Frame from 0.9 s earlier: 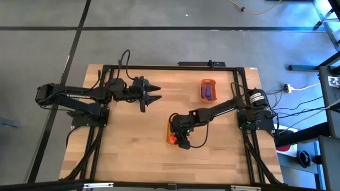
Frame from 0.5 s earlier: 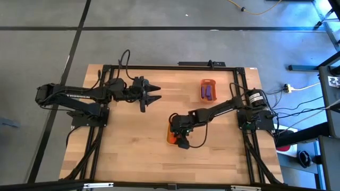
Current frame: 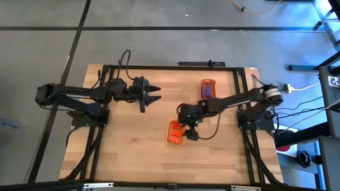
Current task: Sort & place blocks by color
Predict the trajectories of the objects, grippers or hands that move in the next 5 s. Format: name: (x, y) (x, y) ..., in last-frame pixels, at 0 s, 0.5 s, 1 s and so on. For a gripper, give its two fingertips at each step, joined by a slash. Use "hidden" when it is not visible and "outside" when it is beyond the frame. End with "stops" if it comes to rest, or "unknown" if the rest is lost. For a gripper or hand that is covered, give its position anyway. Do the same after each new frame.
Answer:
robot's left gripper: (161, 89)/(161, 96) (161, 94)/(160, 101) (152, 88)/(151, 96) (152, 88)/(151, 96) (152, 95)/(150, 102) (140, 98)/(140, 98) (129, 99)/(129, 99) (130, 102)/(130, 102) (135, 108)/(135, 108) stops
robot's right gripper: (182, 137)/(181, 129) (190, 122)/(190, 114) (193, 107)/(191, 98) (193, 107)/(191, 98) (193, 107)/(191, 98) (193, 107)/(191, 98) (193, 107)/(191, 98) (193, 107)/(191, 98) (193, 107)/(191, 99) (195, 106)/(194, 99) (221, 97)/(221, 97)

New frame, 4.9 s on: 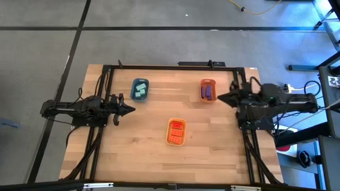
robot's right gripper: (216, 98)/(216, 97) (223, 100)/(223, 100) (216, 103)/(216, 103) (213, 110)/(213, 110) stops

